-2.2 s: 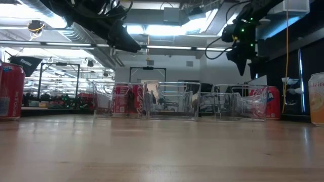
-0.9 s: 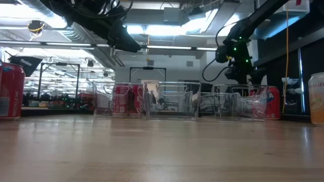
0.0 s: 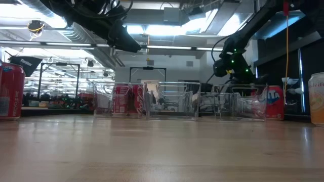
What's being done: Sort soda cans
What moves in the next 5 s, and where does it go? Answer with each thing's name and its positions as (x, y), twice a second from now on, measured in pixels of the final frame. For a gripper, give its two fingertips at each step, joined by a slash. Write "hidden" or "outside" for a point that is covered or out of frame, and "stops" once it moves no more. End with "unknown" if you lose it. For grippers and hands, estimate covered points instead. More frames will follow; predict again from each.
red Coca-Cola can with black graphic: (258, 102) (255, 93) (236, 75) (220, 67) (211, 67) (202, 67) (197, 79) (192, 91) (189, 96) stops
robot's left gripper: (137, 51)/(141, 49) (137, 51)/(141, 49) (137, 51)/(141, 49) (136, 55)/(139, 52) (135, 56)/(139, 53) (134, 57)/(138, 55) (135, 57)/(138, 54) (135, 57)/(138, 54) (135, 57)/(138, 55) (143, 47)/(141, 41) (162, 40)/(158, 30)
robot's right gripper: (268, 98)/(256, 98) (263, 90)/(252, 90) (243, 68)/(233, 66) (218, 56)/(205, 53) (207, 44)/(188, 40) (214, 62)/(190, 56) (205, 84)/(181, 77) (206, 89)/(177, 81) (201, 73)/(172, 64) (228, 50)/(202, 39) (225, 46)/(211, 25)

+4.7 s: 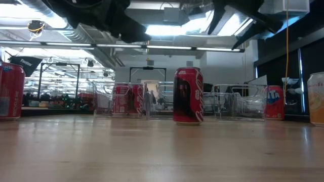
robot's left gripper: (151, 38)/(146, 31) (173, 47)/(170, 35) (190, 70)/(192, 62) (194, 81)/(196, 74) (195, 83)/(198, 77) (196, 81)/(199, 75) (196, 81)/(200, 74) (197, 79)/(201, 71) (198, 76)/(202, 69) (199, 76)/(202, 68) (197, 80)/(201, 73)
robot's right gripper: (232, 47)/(210, 31) (222, 46)/(209, 24) (223, 48)/(209, 26) stops

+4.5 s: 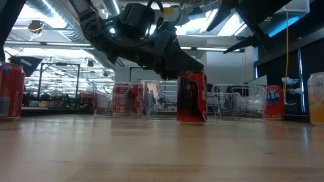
red Coca-Cola can with black graphic: (192, 97) (192, 97) (192, 97) (192, 97) (192, 94) (191, 83) (185, 66) (163, 51) (138, 63) (122, 78) (112, 89)
robot's left gripper: (199, 76)/(202, 68) (197, 80)/(201, 73) (196, 82)/(200, 76) (194, 84)/(200, 80) (195, 83)/(200, 79) (195, 73)/(200, 68) (189, 52)/(193, 44) (162, 33)/(167, 27) (133, 48)/(142, 46) (121, 65)/(130, 65) (112, 77)/(122, 76)

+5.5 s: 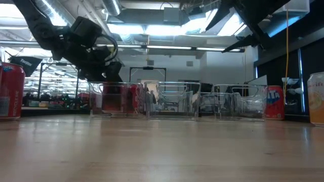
robot's left gripper: (112, 83)/(123, 83) (113, 85)/(124, 85) (112, 84)/(125, 83) (121, 54)/(131, 51) (138, 30)/(141, 22) (138, 37)/(142, 31) (140, 36)/(142, 28) (141, 33)/(142, 25) stops
robot's right gripper: (222, 49)/(207, 26) (222, 49)/(207, 26) (222, 49)/(207, 26) (221, 48)/(206, 25) (232, 33)/(213, 17) (298, 13)/(260, 25) outside outside outside outside outside

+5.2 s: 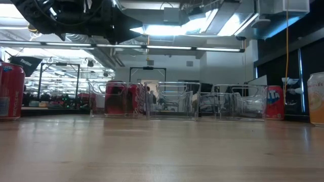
red Coca-Cola can with white lettering: hidden (321, 91) (293, 92) (254, 94) (250, 95) (246, 95) stops
robot's left gripper: (141, 34)/(142, 25) (141, 33)/(142, 25) (141, 34)/(142, 25) (141, 34)/(142, 26) (141, 35)/(142, 26) (141, 35)/(142, 27) (142, 30)/(142, 20) (172, 34)/(174, 22) (219, 52)/(228, 39) (241, 67)/(255, 55) (244, 83)/(259, 75)
robot's right gripper: outside outside outside/(280, 70) (273, 78)/(242, 86) (268, 79)/(233, 87) (281, 58)/(243, 68) (278, 44)/(245, 43) (248, 46)/(229, 31) (245, 38)/(228, 20) (248, 40)/(230, 23) (248, 40)/(230, 23)

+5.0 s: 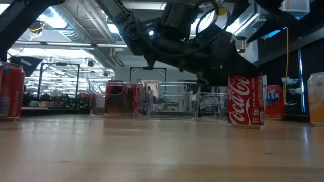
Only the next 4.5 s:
red Coca-Cola can with white lettering: (246, 96) (246, 96) (226, 78) (199, 54) (160, 57) (138, 65) (137, 76) (136, 88) (136, 93) (133, 97)
robot's left gripper: (244, 83)/(259, 75) (247, 83)/(260, 77) (233, 63)/(245, 57) (209, 41)/(217, 31) (164, 40)/(172, 42) (143, 59)/(152, 64) (143, 70)/(153, 74) (138, 81)/(149, 83) (135, 85)/(147, 86) (135, 85)/(147, 87)

